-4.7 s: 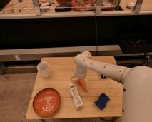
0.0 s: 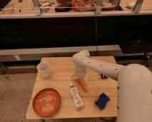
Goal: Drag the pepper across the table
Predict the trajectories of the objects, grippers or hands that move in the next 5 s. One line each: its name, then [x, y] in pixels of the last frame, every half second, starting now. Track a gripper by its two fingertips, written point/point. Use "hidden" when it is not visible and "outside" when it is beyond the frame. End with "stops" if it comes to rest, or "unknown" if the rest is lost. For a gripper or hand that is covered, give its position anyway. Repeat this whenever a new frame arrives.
robot gripper: [72, 79]/[85, 81] [73, 80]/[86, 81] [73, 80]/[86, 82] [73, 81]/[86, 82] [72, 82]/[86, 83] [72, 82]/[86, 83] [76, 83]/[84, 83] [76, 83]/[84, 83] [77, 83]/[84, 83] stops

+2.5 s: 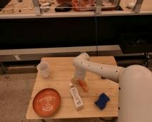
orange pepper: [83, 84] [81, 85] [81, 85] [81, 85] [81, 85] [81, 84] [80, 84] [81, 84] [84, 85] [86, 85] [88, 85]
robot gripper: [72, 82]/[86, 83] [76, 83]/[84, 83] [76, 83]/[84, 83] [77, 83]/[84, 83] [78, 82]/[83, 83] [78, 82]/[84, 82] [78, 82]/[84, 82] [78, 81]/[84, 82] [81, 82]/[87, 82] [83, 82]/[89, 83] [86, 82]/[92, 82]

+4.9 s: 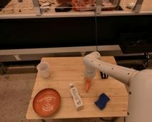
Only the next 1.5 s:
orange pepper: [88, 85] [90, 85] [92, 84] [94, 84]
robot gripper: [85, 82]/[91, 82] [87, 81]/[93, 82] [89, 81]/[95, 82] [91, 81]/[97, 82]

